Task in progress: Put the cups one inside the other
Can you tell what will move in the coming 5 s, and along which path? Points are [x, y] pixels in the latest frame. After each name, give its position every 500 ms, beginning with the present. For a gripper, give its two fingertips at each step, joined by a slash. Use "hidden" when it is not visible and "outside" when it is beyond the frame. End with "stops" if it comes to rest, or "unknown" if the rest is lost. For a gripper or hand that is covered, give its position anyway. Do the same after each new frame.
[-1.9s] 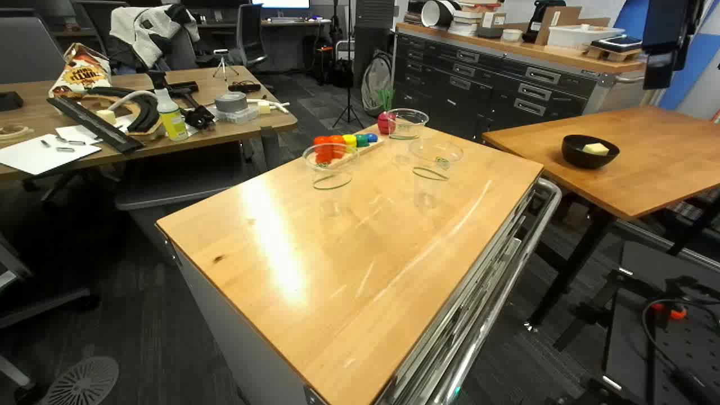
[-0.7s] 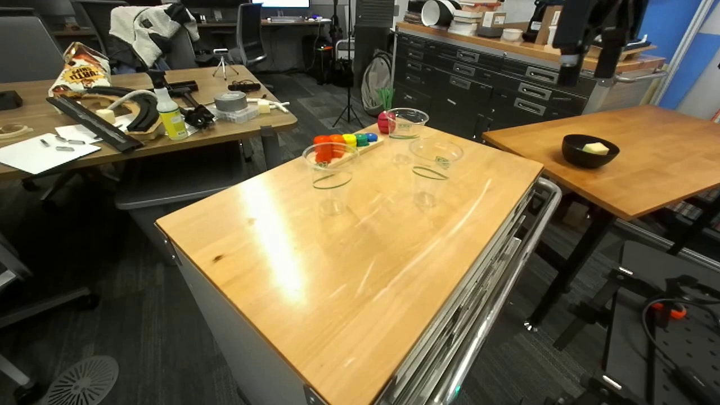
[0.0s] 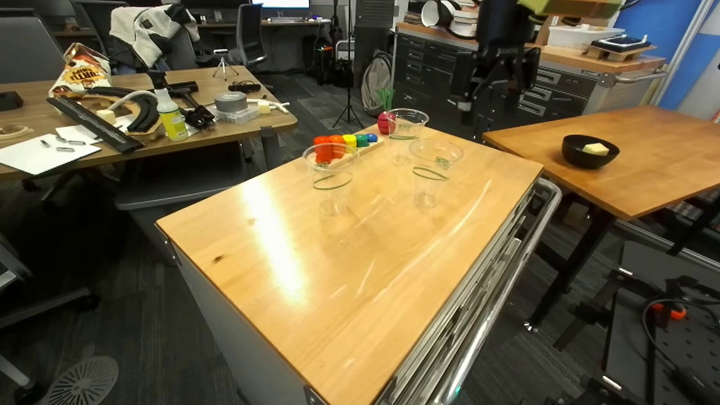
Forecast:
clear plastic cup: [431, 171] [431, 171] [432, 171] [437, 157] [449, 98] [439, 58] [417, 60] [400, 73] [405, 78] [406, 102] [403, 133]
gripper: [508, 119]/[469, 126] [480, 140]/[446, 148] [463, 168]/[451, 172] [454, 157]/[452, 157] [481, 96]/[478, 96] [471, 39]/[468, 38] [432, 57]/[429, 57] [422, 68]/[420, 67] [427, 70]/[425, 69] [428, 92]/[426, 92] [432, 90]/[411, 87]

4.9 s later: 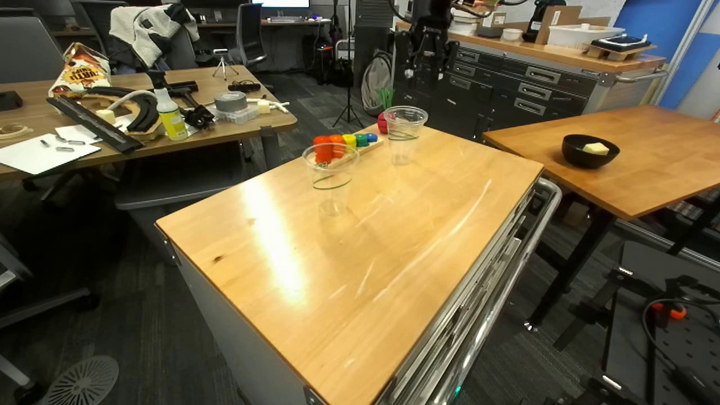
clear plastic cup: [331, 178] [331, 178] [331, 178] [331, 178] [331, 178] [331, 178] [332, 178] [335, 163] [336, 130] [351, 92] [381, 47]
gripper: [432, 93]/[413, 91] [448, 32]/[411, 28] [433, 22]/[391, 26] [395, 67]/[346, 70] [387, 118]/[339, 123] [393, 157]/[346, 164] [375, 168]/[348, 171] [358, 166]/[353, 167] [353, 151]/[350, 151] [378, 62]/[375, 61] [408, 33]/[405, 32]

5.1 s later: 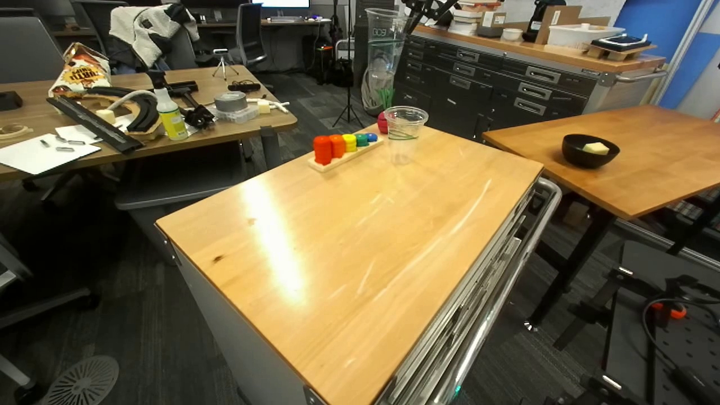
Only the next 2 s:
clear plastic cup: [385, 42] [400, 71] [408, 90] [406, 129] [406, 132]
gripper: [409, 35]/[406, 34] [422, 62]/[420, 61] [431, 78]/[428, 77] [437, 96]/[416, 90] [455, 59]/[411, 49]

